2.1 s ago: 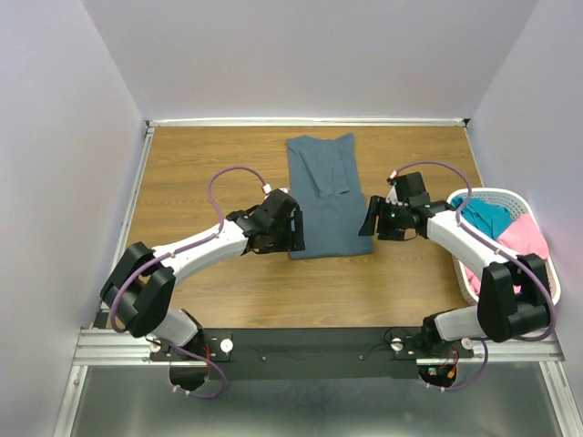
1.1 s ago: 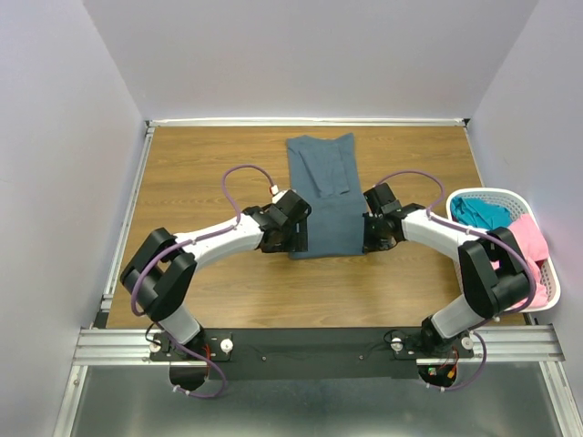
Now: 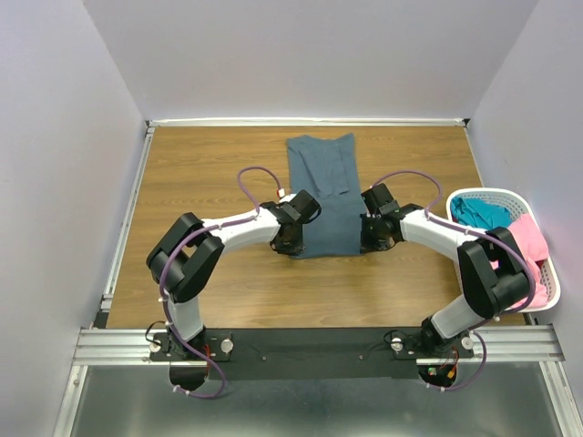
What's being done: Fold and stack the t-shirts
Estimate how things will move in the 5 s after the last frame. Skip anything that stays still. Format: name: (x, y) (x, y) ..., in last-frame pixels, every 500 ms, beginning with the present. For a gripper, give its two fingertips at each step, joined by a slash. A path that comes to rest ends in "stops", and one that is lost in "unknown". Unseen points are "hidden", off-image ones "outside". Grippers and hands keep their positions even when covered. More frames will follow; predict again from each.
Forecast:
blue-gray t-shirt: (327, 198) (324, 207) (313, 235) (309, 229) (304, 218) (303, 210) (303, 210) (297, 206) (293, 206) stops
robot's left gripper: (290, 253)/(296, 253) (294, 254)/(294, 254) (289, 298)/(289, 298) (280, 274)/(280, 274) (268, 206)/(268, 206) (267, 199)/(267, 199) (264, 201)/(264, 201) (263, 207)/(263, 207) (257, 207)/(257, 207) (243, 204)/(252, 200) (270, 201)/(273, 200)
robot's right gripper: (363, 250)/(363, 250) (362, 250)/(362, 250) (363, 277)/(363, 277) (360, 256)/(360, 256) (339, 190)/(339, 190) (337, 190)/(337, 190) (334, 184)/(334, 184) (330, 178)/(330, 178) (324, 184)/(328, 183) (316, 179)/(330, 175) (310, 207)/(319, 206)

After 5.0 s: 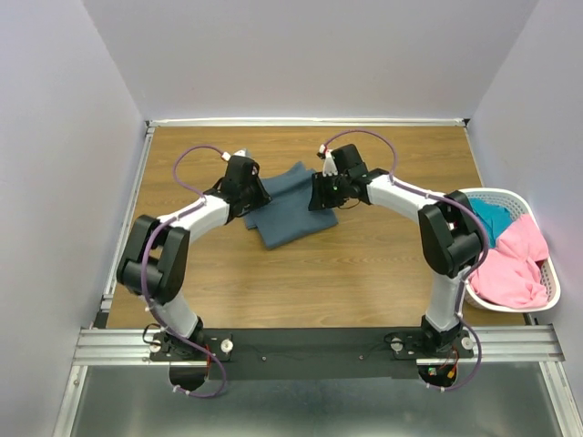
blue-gray t-shirt: (291, 206) (289, 212) (291, 222) (291, 222) (291, 222) (291, 222) (291, 222) (296, 223) (307, 219) stops
robot's left gripper: (267, 199)/(269, 198) (258, 204)/(262, 202) (244, 203)/(256, 199) (239, 225)/(248, 222) (241, 226)/(249, 223) (246, 225)/(250, 224) (249, 225)/(249, 225) (254, 231)/(254, 231) (274, 236)/(274, 236) (274, 243)/(274, 243) (275, 244)/(275, 244)
robot's right gripper: (309, 208)/(318, 207) (312, 237)/(320, 237) (310, 227)/(322, 225) (299, 209)/(308, 206) (290, 219)/(301, 216) (315, 194)/(325, 193) (312, 194)/(321, 193) (309, 232)/(318, 230) (305, 216)/(316, 212) (290, 245)/(302, 237) (287, 252)/(298, 243)

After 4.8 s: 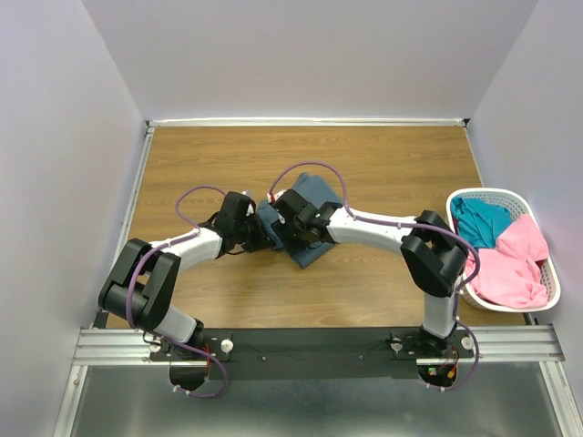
blue-gray t-shirt: (305, 219) (305, 219) (305, 219) (304, 220) (302, 222) (299, 225) (298, 228) (297, 229) stops
robot's left gripper: (275, 243)/(275, 243) (275, 244)/(275, 244) (276, 244)/(276, 244) (277, 243)/(277, 243) (283, 240)/(283, 240) (288, 253)/(288, 253) (268, 246)/(277, 240) (255, 239)/(258, 236) (256, 236)/(260, 233) (253, 222)/(253, 222) (248, 226)/(248, 226)
robot's right gripper: (288, 250)/(299, 242) (291, 251)/(297, 246) (287, 253)/(295, 247) (291, 251)/(291, 251) (282, 235)/(282, 235) (281, 237)/(281, 237) (281, 245)/(281, 245) (280, 247)/(280, 247) (278, 247)/(278, 247) (275, 251)/(275, 251) (270, 257)/(270, 257)

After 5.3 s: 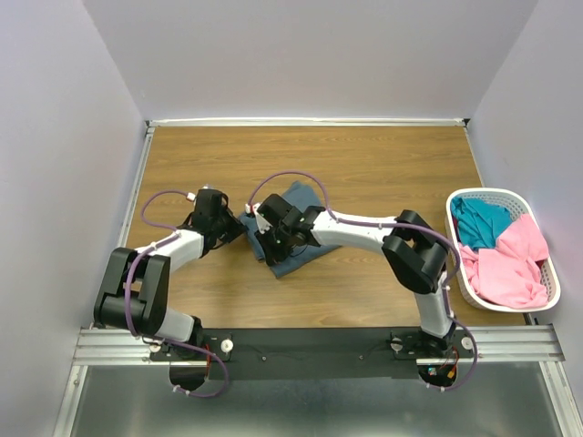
blue-gray t-shirt: (291, 229) (292, 228) (293, 228) (291, 220) (288, 211) stops
robot's left gripper: (246, 227)/(246, 227) (237, 216)/(242, 212) (269, 243)/(269, 243) (257, 207)/(259, 206) (259, 217)/(259, 217) (253, 237)/(253, 237) (248, 217)/(248, 217) (208, 197)/(209, 197) (203, 198)/(206, 197) (205, 197)/(209, 196) (211, 199)/(216, 197)
robot's right gripper: (268, 264)/(268, 264) (270, 248)/(282, 239) (326, 236)/(333, 234) (314, 248)/(321, 247) (308, 182)/(314, 182) (318, 194)/(323, 195) (287, 204)/(292, 204) (265, 248)/(267, 248) (257, 209)/(259, 209) (252, 186)/(254, 187) (268, 173)/(277, 175)

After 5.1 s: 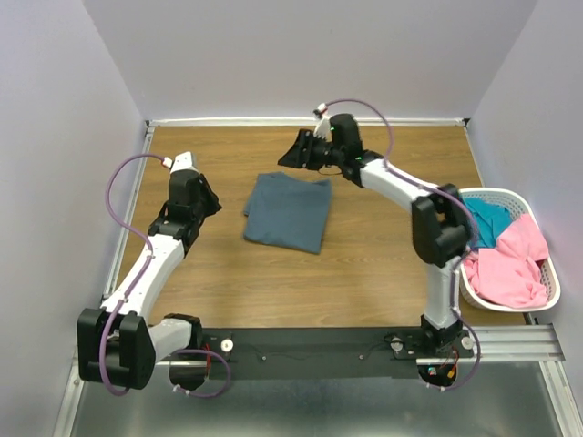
blue-gray t-shirt: (288, 212) (288, 212) (288, 212) (288, 212) (277, 209) (236, 196) (199, 183) (199, 183) (199, 183) (199, 183) (190, 180)
robot's left gripper: (211, 198)/(216, 196) (208, 193)/(219, 190) (232, 197)/(252, 193) (247, 204)/(266, 202) (257, 207)/(257, 207) (193, 187)/(193, 187) (153, 165)/(173, 158) (218, 220)/(230, 203) (234, 171)/(252, 158) (221, 192)/(241, 194) (218, 188)/(223, 189)
robot's right gripper: (277, 165)/(289, 166) (312, 211)/(331, 210) (330, 220)/(354, 218) (336, 228)/(360, 225) (337, 229)/(361, 226) (337, 233)/(361, 229) stops

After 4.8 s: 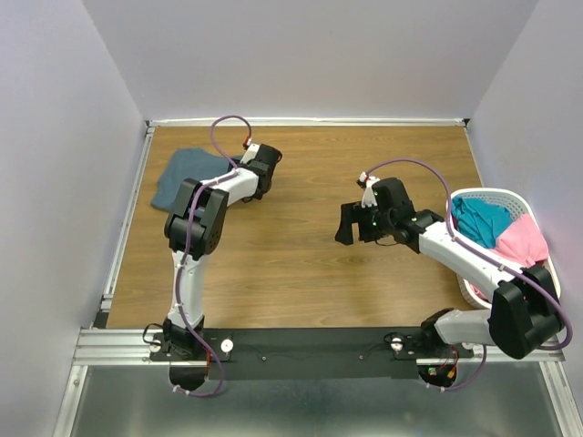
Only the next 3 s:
blue-gray t-shirt: (199, 183) (173, 175) (166, 174) stops
robot's left gripper: (221, 189)/(232, 191) (198, 178)/(200, 178) (189, 171)/(192, 172) (179, 171)/(196, 174) (232, 145)/(256, 144) (136, 196)/(163, 187) (132, 226)/(160, 210)
robot's right gripper: (337, 237)/(360, 232) (337, 237)/(359, 233) (335, 233)/(359, 229) (337, 232)/(360, 228) (367, 196)/(397, 197) (432, 188)/(466, 198) (446, 200)/(479, 213)

